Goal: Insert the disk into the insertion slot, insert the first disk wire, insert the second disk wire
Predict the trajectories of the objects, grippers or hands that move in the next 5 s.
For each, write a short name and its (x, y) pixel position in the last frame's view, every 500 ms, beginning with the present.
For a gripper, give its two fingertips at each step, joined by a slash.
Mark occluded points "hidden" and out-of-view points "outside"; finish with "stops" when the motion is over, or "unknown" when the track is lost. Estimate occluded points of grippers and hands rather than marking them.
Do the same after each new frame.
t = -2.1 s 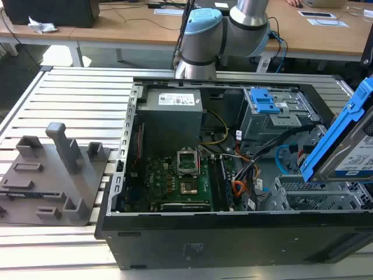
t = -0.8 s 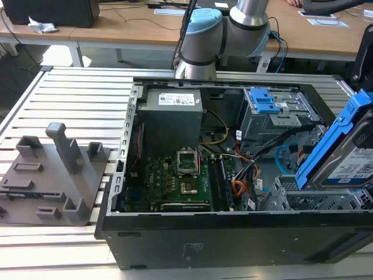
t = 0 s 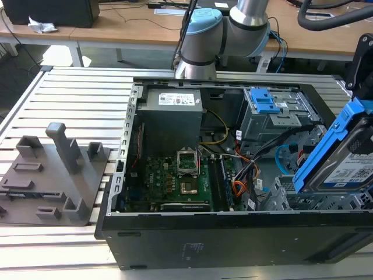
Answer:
hard disk in blue caddy: (358, 148) (356, 151) (354, 153) (352, 156) (350, 158) (347, 155) (343, 149) (339, 146) (339, 148) (340, 150) (339, 152)
gripper: (346, 129)/(359, 145) (342, 135)/(354, 151) (341, 137)/(352, 154) (339, 140)/(350, 156) (337, 142)/(348, 159) (335, 142)/(346, 158) (329, 134)/(339, 149) (325, 131)/(334, 145) (325, 134)/(335, 149) (328, 135)/(338, 149) (330, 133)/(340, 148)

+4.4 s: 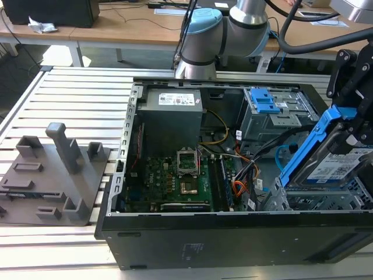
hard disk in blue caddy: (340, 149) (339, 152) (338, 154) (337, 156) (335, 159) (332, 162) (330, 164) (326, 169) (318, 178) (311, 187) (303, 196)
gripper: (328, 135)/(337, 149) (329, 134)/(339, 149) (330, 133)/(340, 148) (327, 138)/(336, 153) (322, 145)/(331, 159) (320, 149)/(328, 163) (318, 151)/(326, 166) stops

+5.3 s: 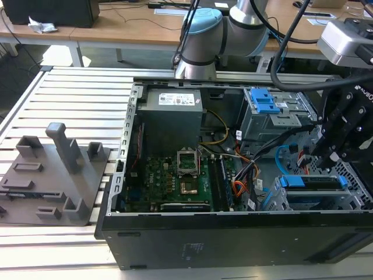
gripper: (317, 152)/(326, 167) (321, 159)/(321, 160) (321, 159)/(321, 160) (327, 159)/(327, 159) (324, 164)/(325, 164) (321, 168)/(322, 169) (320, 177)/(321, 178) (320, 178)/(320, 178) (320, 178)/(320, 178) (324, 178)/(324, 178) (330, 173)/(330, 174)

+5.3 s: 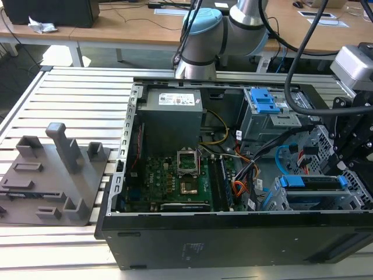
gripper: (331, 171)/(332, 171) (332, 171)/(332, 171) (329, 166)/(335, 176) (325, 159)/(333, 173) (321, 153)/(329, 166) (319, 153)/(327, 167) (318, 153)/(326, 166) (312, 141)/(319, 153) (311, 141)/(317, 152) (309, 142)/(315, 154) (309, 144)/(315, 155)

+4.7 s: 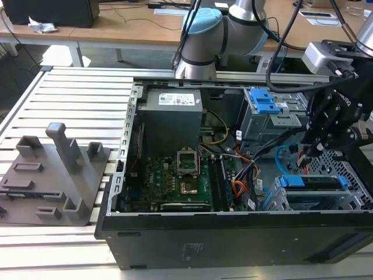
multicoloured power cable with black connector: (305, 159) (304, 159) (304, 159) (304, 160) (305, 161) (305, 162) (306, 162) (307, 164) (308, 165) stops
gripper: (308, 143)/(315, 155) (309, 144)/(315, 155) (311, 148)/(312, 151) (311, 148)/(312, 151) (311, 148)/(313, 151) (314, 149)/(316, 152) (317, 154)/(318, 157) (319, 158)/(321, 161) (321, 162)/(323, 165) (323, 166)/(325, 169) (323, 169)/(325, 172)

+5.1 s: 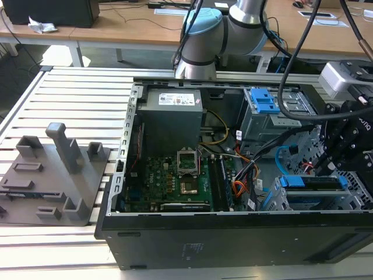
gripper: (323, 169)/(325, 172) (323, 170)/(324, 173) (326, 170)/(328, 173) (327, 171)/(329, 175) (327, 173)/(329, 177) (328, 174)/(330, 177) (328, 176)/(330, 179) (327, 176)/(329, 180) (328, 172)/(332, 179) (334, 164)/(338, 171) (336, 167)/(336, 167)

